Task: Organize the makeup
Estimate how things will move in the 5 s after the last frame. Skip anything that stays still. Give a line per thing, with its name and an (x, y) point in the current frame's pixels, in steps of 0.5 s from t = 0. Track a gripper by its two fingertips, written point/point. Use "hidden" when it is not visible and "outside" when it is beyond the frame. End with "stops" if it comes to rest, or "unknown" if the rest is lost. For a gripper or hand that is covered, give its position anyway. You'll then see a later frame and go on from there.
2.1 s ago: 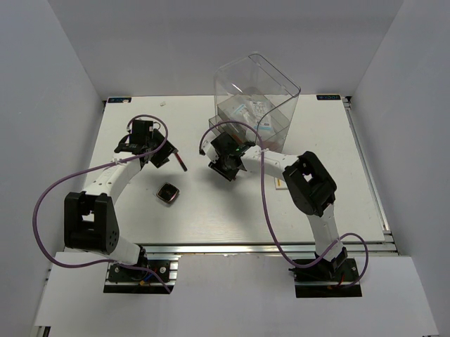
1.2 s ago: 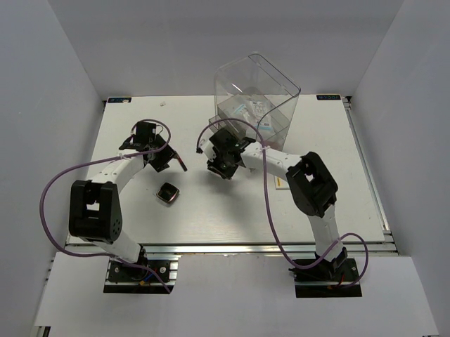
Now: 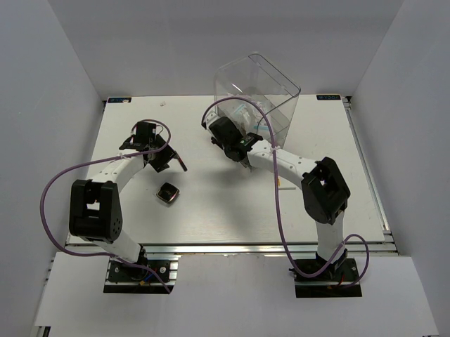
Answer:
clear shallow drawer: (245, 133) (245, 133) (245, 133) (245, 133) (246, 133) (247, 132) (247, 132) (250, 130) (253, 127) stops
red lip gloss with black cap: (180, 161) (180, 161) (180, 161) (183, 159) (207, 145) (231, 131) (227, 133) (231, 131) (234, 128) hidden hidden
robot's left gripper: (168, 165)/(177, 157) (172, 159)/(177, 155) (178, 163)/(187, 158) (183, 162)/(185, 161) (215, 127)/(216, 126) (224, 127)/(228, 121) (217, 127)/(217, 127) (220, 144)/(220, 144) (230, 128)/(230, 128) (226, 137)/(227, 134) (229, 137)/(231, 132)
robot's right gripper: (233, 145)/(238, 140) (226, 153)/(226, 153) (230, 143)/(232, 140) (239, 139)/(247, 128) (257, 126)/(257, 126) (257, 127)/(257, 127) (265, 123)/(265, 123) (296, 70)/(312, 69) (291, 84)/(297, 85) (290, 86)/(300, 87) (290, 86)/(301, 88)

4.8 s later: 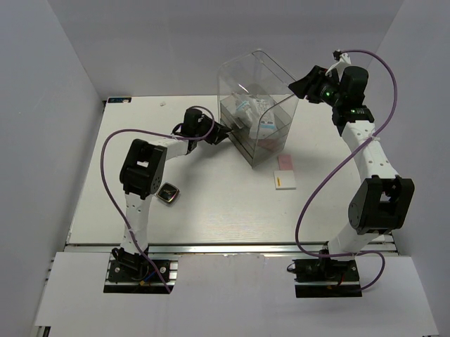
clear shallow drawer: (254, 131) (255, 131) (253, 132) (247, 138) (237, 145) stops
white palette with orange stripe: (285, 180) (285, 180) (285, 180) (285, 180) (285, 180) (285, 180) (285, 180) (285, 180) (283, 178) (277, 180) (253, 193)
robot's left gripper: (228, 135)/(231, 130) (231, 135)/(232, 132) (233, 133)/(233, 133) (221, 142)/(221, 142) (211, 155)/(215, 146) (188, 142)/(201, 129) (153, 140)/(171, 130) (141, 163)/(160, 151) (140, 169)/(159, 157) (142, 177)/(161, 165) (145, 186)/(164, 174)
robot's right gripper: (290, 86)/(301, 88) (290, 86)/(301, 88) (290, 86)/(301, 88) (291, 86)/(301, 88) (288, 88)/(304, 88) (306, 111)/(326, 104) (290, 182)/(309, 176) (278, 182)/(298, 181) (273, 182)/(293, 181) (274, 181)/(292, 180) (275, 184)/(285, 178)

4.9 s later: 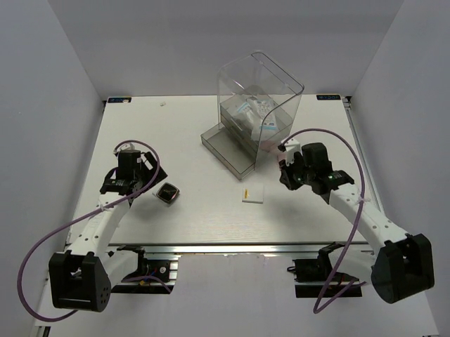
white palette with orange stripe: (253, 193) (253, 193) (253, 192) (253, 191) (253, 191) (252, 192) hidden hidden hidden (231, 154) (231, 154)
robot's left gripper: (145, 186)/(164, 174) (148, 190)/(166, 177) (148, 193)/(166, 181) (148, 193)/(166, 181) (149, 193)/(167, 180) (149, 193)/(167, 180) (156, 192)/(173, 182) (156, 192)/(173, 181) (155, 194)/(173, 183) (155, 197)/(172, 185) (163, 199)/(181, 185)
robot's right gripper: (280, 180)/(283, 178) (259, 208)/(265, 190) (257, 200)/(255, 180) (252, 199)/(249, 180) (252, 203)/(250, 184) (250, 205)/(250, 187) (229, 192)/(229, 172) (219, 155)/(230, 139) (222, 151)/(233, 134) (214, 154)/(223, 135) (214, 152)/(224, 132)

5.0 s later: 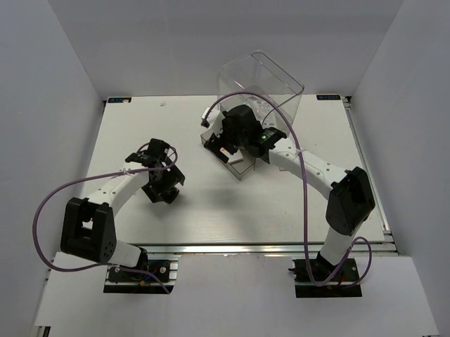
black square compact: (167, 193) (169, 192) (170, 190) (173, 185) (209, 145) (219, 140) stops
pink rectangular palette: (285, 162) (285, 162) (285, 162) (285, 162) (285, 162) (285, 162) (285, 162) (285, 162) (286, 162) (285, 162) (266, 171)
robot's left gripper: (162, 199)/(180, 185) (159, 201)/(177, 188) (163, 199)/(177, 188) (167, 190)/(182, 179) (205, 147)/(218, 136) (215, 145)/(231, 133) (204, 138)/(221, 126) (162, 155)/(176, 140) (147, 162)/(159, 145) (148, 167)/(160, 150) (147, 198)/(160, 180)
robot's right gripper: (214, 152)/(225, 133) (219, 151)/(231, 133) (221, 151)/(234, 133) (223, 148)/(235, 129) (244, 127)/(245, 125) (255, 130)/(261, 123) (295, 144)/(309, 141) (284, 168)/(302, 167) (277, 167)/(297, 167) (283, 164)/(296, 165) (267, 184)/(273, 173)

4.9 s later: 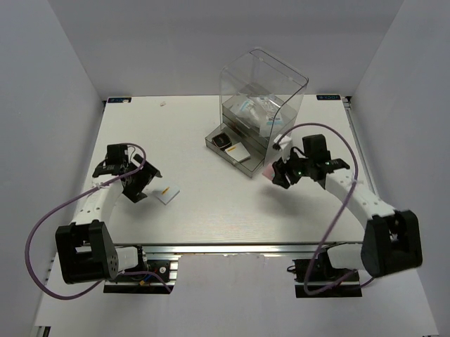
white palette with orange stripe: (166, 193) (166, 193) (166, 193) (166, 193) (166, 193) (166, 193) (168, 190) (186, 169) (222, 138) (226, 138) (226, 140)
pink rectangular palette: (271, 173) (222, 159) hidden hidden (238, 153) stops
robot's left gripper: (147, 194)/(160, 177) (147, 204)/(161, 186) (148, 207)/(161, 189) (148, 207)/(161, 189) (156, 202)/(172, 187) (158, 200)/(174, 186) (159, 199)/(173, 187) (180, 172)/(193, 159) (219, 142)/(230, 129) (221, 141)/(233, 127) (213, 140)/(216, 137)
robot's right gripper: (273, 181)/(280, 172) (226, 167)/(232, 155) (234, 153)/(242, 143) (233, 156)/(245, 140) (229, 159)/(240, 139) (235, 160)/(247, 141) (236, 159)/(248, 140) (244, 151)/(258, 133) (253, 141)/(270, 125) (256, 137)/(273, 121) (290, 71)/(309, 66)

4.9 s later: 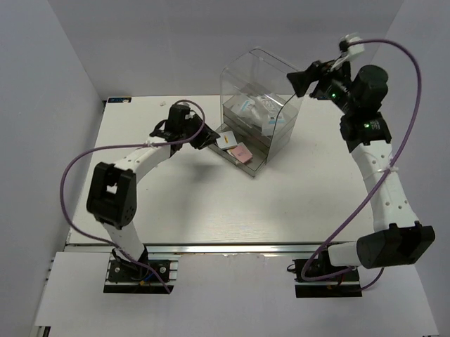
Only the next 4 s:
clear shallow drawer: (242, 145) (242, 145) (246, 141) (256, 131) stops
pink rectangular palette: (241, 153) (241, 153) (244, 150) (252, 142) hidden hidden hidden hidden hidden
robot's left gripper: (214, 141)/(218, 136) (211, 157)/(212, 155) (222, 150)/(224, 149) (233, 139)/(234, 137) (236, 141)/(239, 137) (221, 143)/(230, 129) (204, 126)/(217, 117) (192, 123)/(208, 117) (186, 125)/(202, 120)
robot's right gripper: (287, 74)/(307, 68) (305, 66)/(316, 70) (301, 74)/(305, 75) (302, 74)/(305, 75) (295, 76)/(307, 80) (302, 77)/(319, 80) (318, 86)/(342, 78) (310, 141)/(331, 134) (309, 156)/(331, 151)

